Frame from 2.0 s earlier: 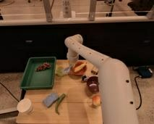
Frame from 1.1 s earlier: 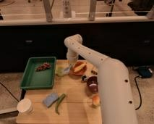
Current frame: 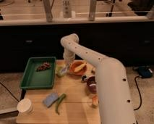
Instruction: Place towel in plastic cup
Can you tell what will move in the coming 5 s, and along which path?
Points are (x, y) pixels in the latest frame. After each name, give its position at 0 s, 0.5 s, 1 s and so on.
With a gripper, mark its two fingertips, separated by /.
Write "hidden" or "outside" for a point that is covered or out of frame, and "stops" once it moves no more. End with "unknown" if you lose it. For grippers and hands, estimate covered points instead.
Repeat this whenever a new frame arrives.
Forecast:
light blue towel: (64, 70) (63, 71) (61, 72) (59, 72) (58, 72) (58, 72) (58, 71) (60, 71) stops
robot gripper: (67, 68)/(68, 69) (65, 69)/(66, 69) (62, 69)/(64, 69) (59, 69)/(61, 69) (58, 69)/(60, 69) (59, 69)/(60, 69) (59, 69)/(61, 69) (55, 68)/(65, 70) (53, 67)/(68, 71) stops

